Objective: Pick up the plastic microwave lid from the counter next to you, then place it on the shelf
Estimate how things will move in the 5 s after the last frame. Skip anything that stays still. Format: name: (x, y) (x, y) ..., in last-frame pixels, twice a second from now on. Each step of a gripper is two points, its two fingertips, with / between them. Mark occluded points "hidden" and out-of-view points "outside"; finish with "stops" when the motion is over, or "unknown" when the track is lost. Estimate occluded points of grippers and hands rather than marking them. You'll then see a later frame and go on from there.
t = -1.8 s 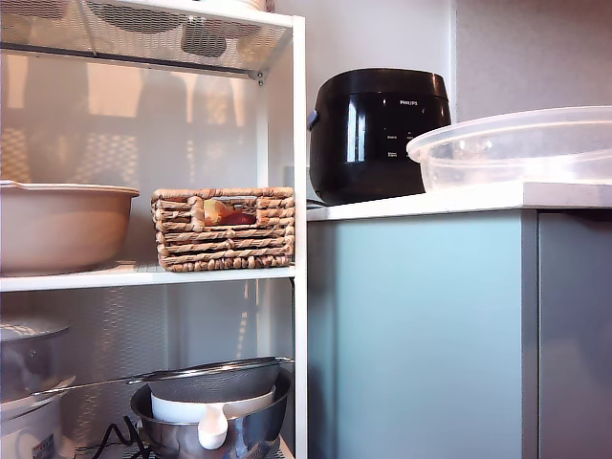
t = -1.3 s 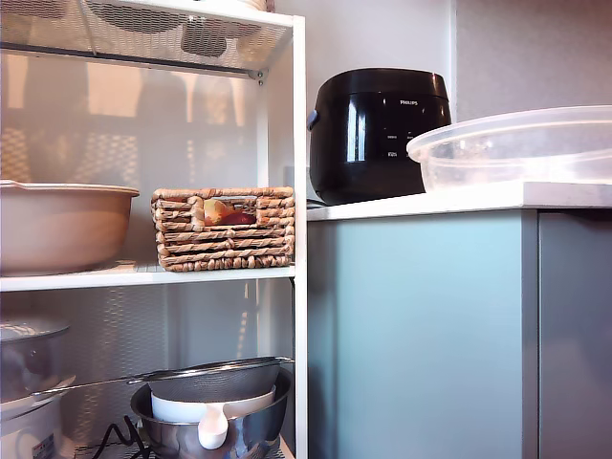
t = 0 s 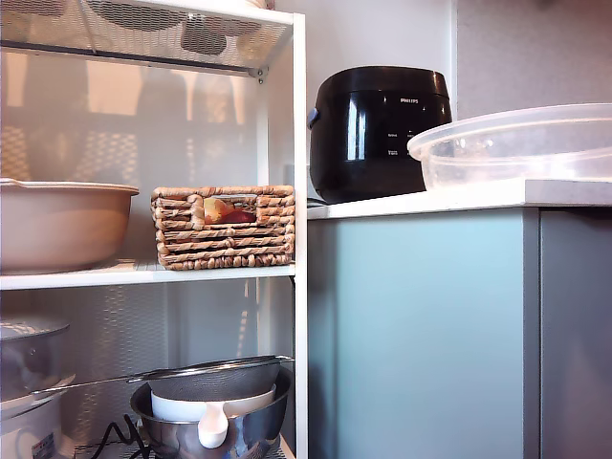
clear plastic microwave lid: (545, 152) (548, 151) (552, 149) (540, 136) (529, 123) (494, 91) (402, 66) (329, 52) (261, 84) (196, 130) (143, 105)
right gripper: outside (533, 98)/(525, 91) (534, 147)/(533, 142) (526, 134)/(524, 128) (518, 121)/(516, 115) (493, 91)/(489, 86) (423, 60)/(416, 54) (384, 40)/(374, 33) (340, 71)/(326, 64) (291, 120)/(274, 112) (246, 97)/(228, 88)

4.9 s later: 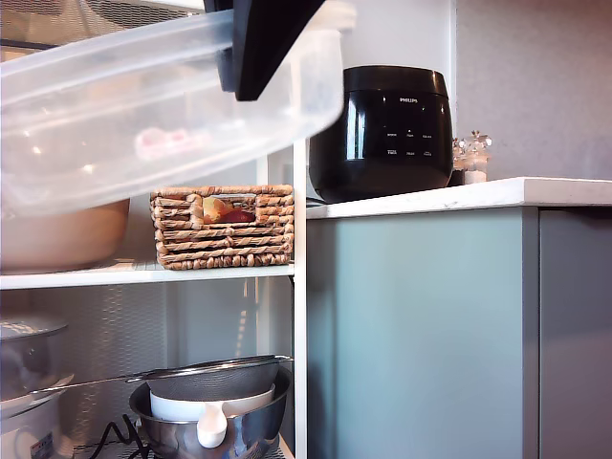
clear plastic microwave lid: (150, 110) (123, 91) (89, 99) (59, 99) (30, 94) (35, 85) (62, 73) (67, 75) (58, 88) (56, 96) (67, 102)
left gripper: outside outside outside outside outside outside (2, 98)/(2, 117) (3, 101)/(3, 119) (5, 107)/(5, 122) (25, 110)/(26, 124) (50, 107)/(51, 120)
right gripper: (247, 100)/(229, 91) (202, 77)/(182, 67) (217, 47)/(195, 28) outside outside outside outside outside outside outside outside

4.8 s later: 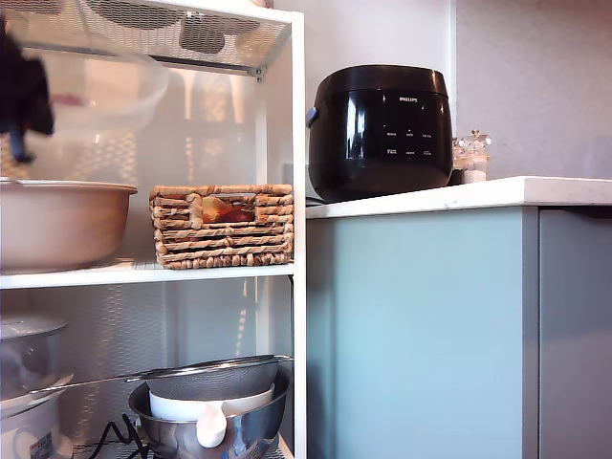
clear plastic microwave lid: (63, 92) (72, 117) (69, 142) (64, 162) stops
left gripper: (46, 103)/(48, 117) (55, 112)/(56, 125) (57, 126)/(58, 139) (58, 111)/(62, 149) (89, 122)/(80, 162) (94, 95)/(76, 136) (100, 70)/(75, 89) (96, 10)/(68, 2) (71, 10)/(45, 1) (30, 12)/(13, 6) outside

